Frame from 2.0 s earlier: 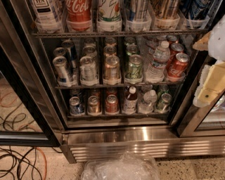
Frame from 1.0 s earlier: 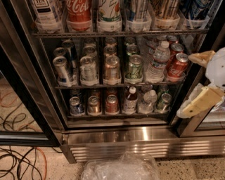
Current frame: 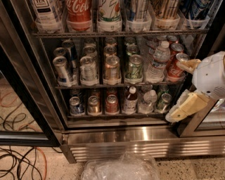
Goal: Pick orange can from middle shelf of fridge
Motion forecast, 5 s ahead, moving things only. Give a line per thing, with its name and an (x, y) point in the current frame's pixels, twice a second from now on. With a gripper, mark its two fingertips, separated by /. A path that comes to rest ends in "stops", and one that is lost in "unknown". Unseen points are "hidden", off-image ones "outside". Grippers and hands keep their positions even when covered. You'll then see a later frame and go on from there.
robot gripper: (178, 64)/(168, 119) (175, 70)/(158, 120) (169, 77)/(143, 121) (160, 81)/(132, 123) (159, 82)/(130, 124) (155, 84)/(124, 125) (152, 85)/(120, 124) (149, 85)/(117, 123) (152, 85)/(116, 119) (150, 82)/(111, 114) (148, 81)/(108, 113)

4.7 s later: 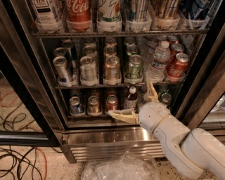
robot gripper: (149, 81)/(109, 112) (147, 82)/(108, 113) (146, 83)/(106, 113) (143, 84)/(103, 112) (139, 84)/(95, 110) (141, 85)/(99, 109) (140, 84)/(98, 109) (134, 82)/(98, 104) (129, 81)/(98, 98) (124, 82)/(103, 93) (127, 79)/(98, 95)

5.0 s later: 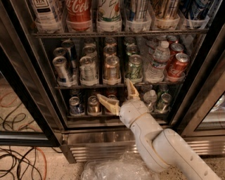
robot gripper: (127, 79)/(98, 95) (126, 78)/(99, 92) (127, 75)/(101, 88) (126, 67)/(102, 79) (124, 64)/(101, 76) (122, 64)/(98, 75) (122, 62)/(97, 73) (120, 63)/(101, 70) (120, 63)/(102, 70) stops

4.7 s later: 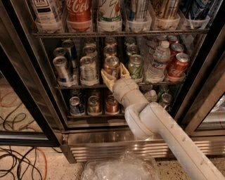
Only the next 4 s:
orange soda can: (112, 69) (112, 67) (112, 65) (112, 65) (111, 71) (110, 75) (107, 79) (105, 81) (105, 86)
orange soda can: (110, 58) (110, 59) (110, 60) (110, 61) (111, 64) (111, 66) (112, 69) stops
orange soda can: (111, 49) (111, 49) (111, 50) (111, 51) (111, 54) (111, 56) (111, 58) stops
robot gripper: (121, 64)/(103, 70) (121, 61)/(103, 68) (122, 59)/(102, 67) (121, 59)/(102, 68) (120, 63)/(101, 74) (118, 67)/(100, 80) (114, 70)/(97, 85) (112, 72)/(96, 87) (112, 77)/(95, 94)

